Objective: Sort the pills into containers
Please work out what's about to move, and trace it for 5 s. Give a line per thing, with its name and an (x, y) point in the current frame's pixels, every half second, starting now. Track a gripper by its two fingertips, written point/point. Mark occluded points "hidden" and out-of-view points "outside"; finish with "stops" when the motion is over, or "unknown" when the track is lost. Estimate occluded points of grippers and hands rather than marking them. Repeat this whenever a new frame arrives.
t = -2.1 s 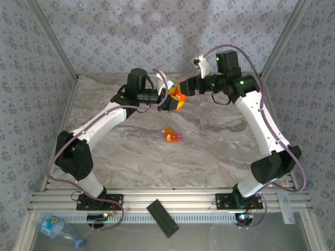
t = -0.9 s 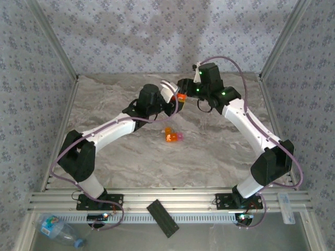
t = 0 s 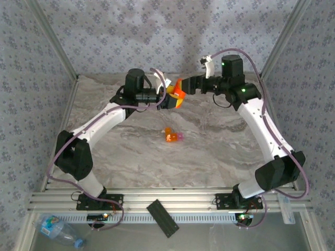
orange pill bottle: (179, 93) (177, 94) (174, 95) (174, 95) (175, 95) (176, 94) (175, 94) (173, 93) (172, 92) (175, 91) (177, 93)
robot's left gripper: (179, 93)/(181, 99) (179, 96)/(181, 102) (173, 95)/(178, 101) (167, 91)/(175, 95) (166, 87)/(172, 92) (177, 92)/(180, 97) (177, 94)/(180, 100) (173, 92)/(178, 97) (168, 91)/(175, 96) (173, 91)/(177, 97) (177, 93)/(180, 99)
robot's right gripper: (180, 84)/(192, 80) (179, 87)/(185, 84) (173, 86)/(180, 85) (170, 83)/(179, 85) (183, 81)/(197, 80) (179, 86)/(189, 81) (179, 86)/(185, 84) (178, 84)/(182, 83) (174, 89)/(179, 90) (185, 80)/(197, 80) (176, 85)/(184, 82)

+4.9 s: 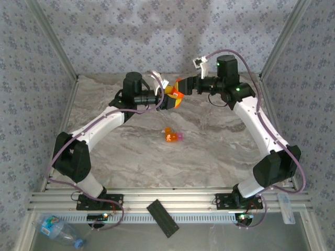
orange pill bottle: (178, 94) (175, 93) (173, 92) (173, 90) (177, 89) (180, 92) (182, 95) (189, 99) (195, 102) (197, 109) (200, 116)
robot's left gripper: (177, 93)/(180, 99) (177, 93)/(180, 99) (172, 92)/(177, 97) (174, 89)/(181, 95) (177, 88)/(181, 94) (180, 92)/(182, 98) (180, 93)/(182, 99) (174, 90)/(182, 101) (155, 87)/(169, 97) (138, 84)/(155, 90) (135, 85)/(153, 90)
robot's right gripper: (176, 85)/(184, 82) (177, 84)/(181, 83) (172, 84)/(178, 84) (174, 80)/(187, 83) (181, 82)/(192, 78) (174, 87)/(181, 84) (175, 87)/(179, 85) (177, 87)/(184, 85) (191, 94)/(199, 94) (199, 111)/(208, 111) (196, 112)/(208, 113)

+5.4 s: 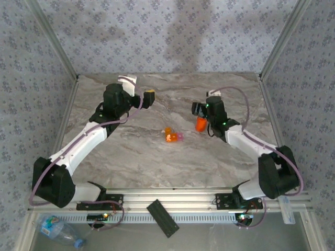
robot's left gripper: (134, 86)/(152, 91) (139, 93)/(155, 97) (143, 103)/(157, 106) (146, 110)/(160, 113) (155, 114)/(157, 115) (162, 118)/(162, 118) (165, 123)/(165, 123) (167, 126)/(167, 126) (169, 129)/(169, 129) (170, 132)/(170, 132) (169, 135)/(169, 135)
robot's right gripper: (196, 104)/(211, 105) (177, 114)/(190, 113) (178, 132)/(190, 132) (179, 135)/(192, 135) stops

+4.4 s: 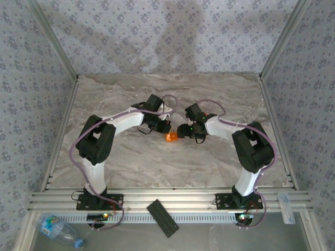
robot's left gripper: (169, 131)/(170, 131) (169, 135)/(169, 135) (169, 138)/(169, 138) (169, 139)/(169, 139) (169, 140)/(169, 140) (169, 139)/(169, 139) (169, 139)/(169, 139) (169, 137)/(169, 137) (168, 134)/(168, 134) (168, 130)/(168, 130) (168, 129)/(168, 129)

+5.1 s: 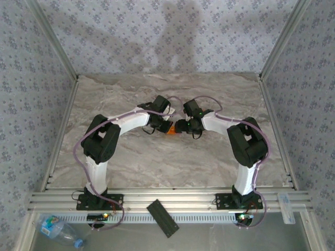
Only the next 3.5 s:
robot's left gripper: (168, 129)/(168, 129) (167, 129)/(167, 129) (167, 127)/(167, 127) (158, 101)/(165, 103) (125, 77)/(145, 80) (91, 112)/(111, 111) (95, 124)/(114, 123) (95, 119)/(113, 118)
robot's right gripper: (178, 130)/(190, 131) (178, 130)/(190, 131) (178, 130)/(189, 130) (173, 119)/(185, 120) (200, 79)/(217, 84) (236, 109)/(252, 118) (231, 121)/(249, 125) (225, 119)/(242, 121)

